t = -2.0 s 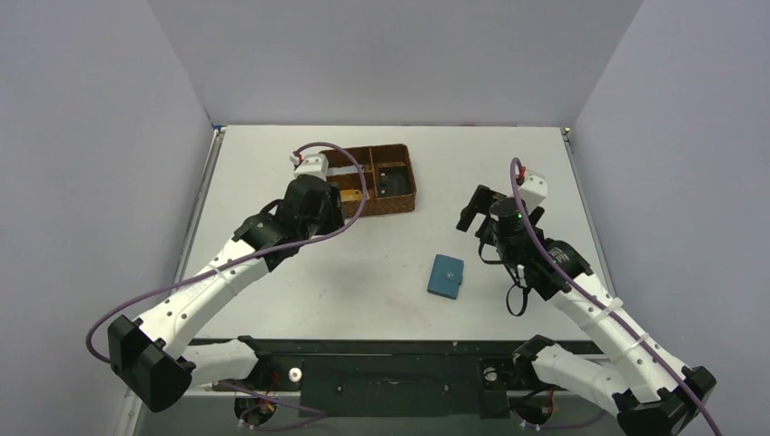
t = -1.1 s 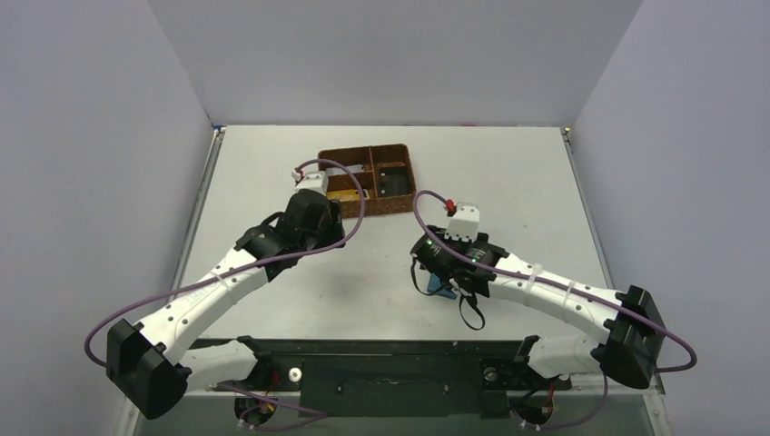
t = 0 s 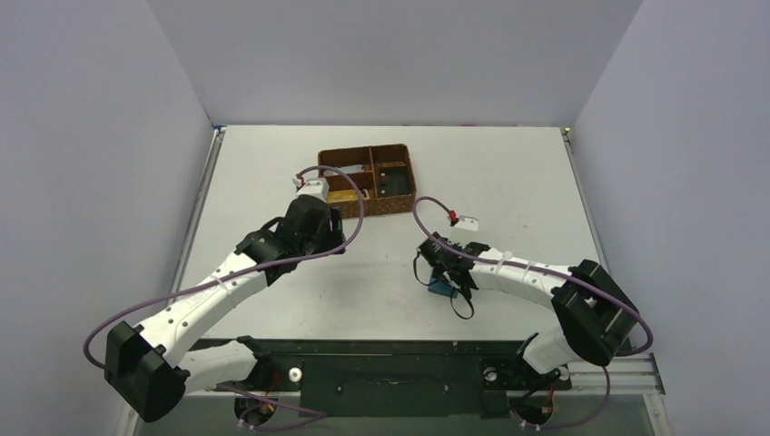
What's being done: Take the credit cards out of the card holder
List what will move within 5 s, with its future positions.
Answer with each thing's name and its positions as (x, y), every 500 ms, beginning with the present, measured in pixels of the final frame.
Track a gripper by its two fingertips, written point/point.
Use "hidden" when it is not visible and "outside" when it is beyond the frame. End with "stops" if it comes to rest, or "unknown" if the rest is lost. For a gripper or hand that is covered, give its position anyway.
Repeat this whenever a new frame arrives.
blue card holder: (445, 276) (445, 273) (430, 272) (413, 265) (403, 266) (416, 267) (415, 267) (410, 267) (405, 268) (408, 269) (419, 269)
robot's left gripper: (323, 240)/(343, 239) (326, 243)/(345, 242) (336, 250)/(355, 248) (349, 262)/(366, 260) (363, 265)/(379, 263) (369, 275)/(382, 274) (369, 274)/(382, 273) (363, 266)/(376, 264) (346, 268)/(356, 265) (353, 268)/(361, 266) (375, 270)/(385, 268)
robot's right gripper: (445, 271)/(455, 273) (450, 267)/(450, 267) (439, 266)/(439, 266) (419, 250)/(419, 250) (420, 251)/(420, 251) (458, 261)/(458, 261) (454, 264)/(464, 267) (430, 230)/(448, 234) (398, 246)/(402, 246) (425, 266)/(427, 266) (438, 272)/(440, 272)

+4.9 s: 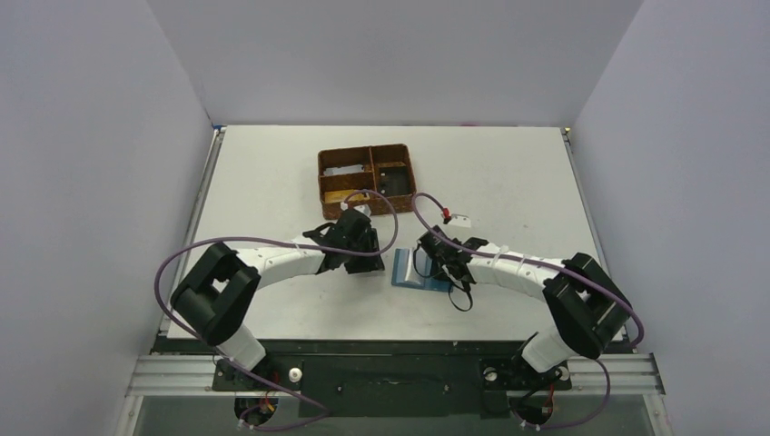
blue card holder: (420, 270) (417, 266) (405, 266) (401, 268) (397, 270) stops
robot's left gripper: (373, 269)/(383, 267) (383, 268)/(393, 266) (379, 269)/(388, 267) (373, 269)/(382, 269) (370, 266)/(382, 266) (366, 266)/(379, 266) (385, 270)/(389, 270) (402, 270)/(405, 269) (409, 274)/(412, 273) (402, 272)/(403, 272) (398, 270)/(399, 269)
robot's right gripper: (439, 273)/(441, 273) (431, 265)/(433, 266) (417, 265)/(418, 265) (411, 269)/(413, 269) (407, 270)/(408, 270) (406, 271)/(407, 271) (407, 274)/(407, 274) (422, 262)/(423, 262) (426, 261)/(427, 262) (406, 260)/(407, 260) (405, 243)/(409, 245)

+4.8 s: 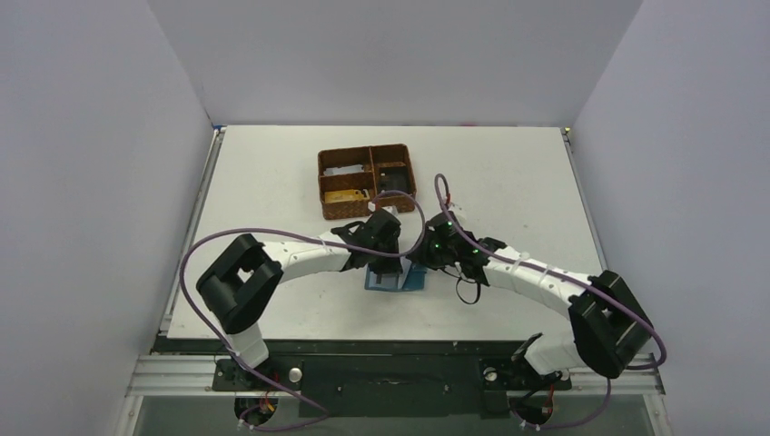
robot's left gripper: (401, 271)/(402, 270) (379, 266)/(381, 266) (369, 266)/(370, 265) (376, 271)/(377, 271) (379, 269)/(379, 269) stops
robot's right gripper: (407, 256)/(409, 257) (395, 237)/(398, 239) (393, 262)/(396, 263) (395, 268)/(397, 269) (397, 264)/(398, 265) stops

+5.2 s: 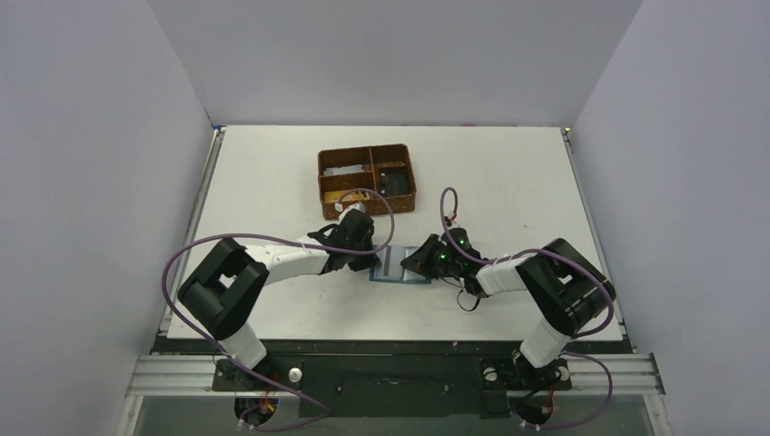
silver card with black stripe: hidden hidden (407, 263) (406, 264) (405, 264) (409, 261) (409, 261) (411, 260) (416, 259) (422, 259) (421, 250)
robot's right gripper: (401, 264)/(401, 264) (408, 264)/(408, 264) (416, 264)/(416, 264) (416, 264)/(417, 265) (415, 263)/(416, 263) (413, 261)/(416, 263) (409, 257)/(413, 259) (412, 259)/(412, 259) (422, 258)/(422, 258) (427, 258)/(427, 258) (425, 247)/(425, 247)

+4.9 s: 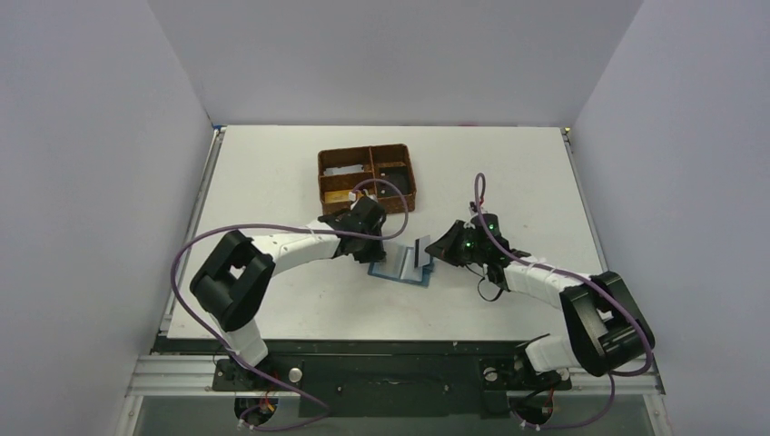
silver card with black stripe: (422, 252) (413, 236) (388, 227) (390, 221) (385, 220) (375, 227) (375, 233) (371, 231) (356, 214) (338, 196) (331, 183)
robot's left gripper: (381, 259)/(384, 258) (372, 237)/(383, 233) (375, 239)/(382, 233) (363, 233)/(369, 225) (367, 225)/(371, 217) (370, 220)/(372, 216) (372, 222)/(372, 222) (369, 229)/(369, 229) (352, 203)/(352, 203) (334, 183)/(334, 183) (326, 173)/(326, 173)
robot's right gripper: (426, 250)/(426, 250) (416, 235)/(416, 235) (393, 227)/(393, 227) (398, 218)/(398, 218) (393, 218)/(393, 218) (381, 224)/(381, 224) (381, 224)/(389, 235) (403, 222)/(418, 233) (428, 204)/(448, 218) (446, 179)/(469, 194) (466, 173)/(491, 187)

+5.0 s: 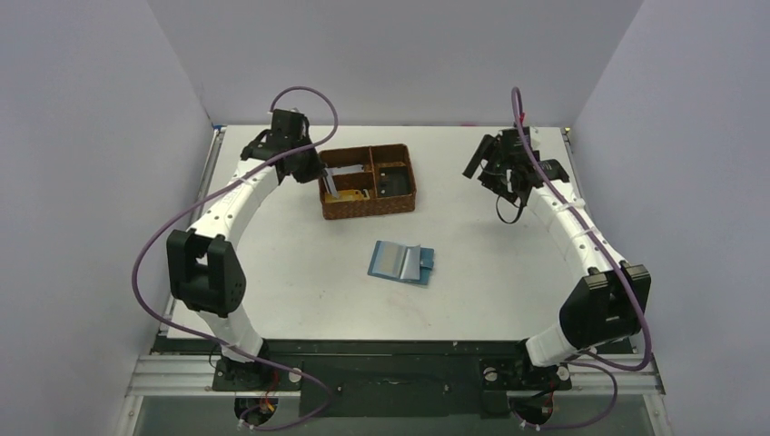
silver card with black stripe: (331, 183) (333, 175) (334, 167) (335, 163) (347, 165) stops
robot's left gripper: (326, 173)/(326, 173) (328, 165)/(328, 165) (330, 155)/(330, 155) (328, 152)/(328, 152) (326, 156)/(334, 150) (325, 156)/(334, 149) (328, 162)/(338, 156) (349, 180)/(361, 176) (346, 211)/(359, 207) (342, 242)/(355, 240) (345, 254)/(358, 252)
robot's right gripper: (465, 174)/(490, 188) (466, 166)/(491, 180) (466, 163)/(491, 175) (461, 162)/(486, 174) (459, 163)/(484, 174) (458, 162)/(484, 174) (458, 166)/(483, 179) (456, 182)/(482, 194) (449, 192)/(477, 203) (452, 214)/(481, 224) (450, 219)/(479, 227)

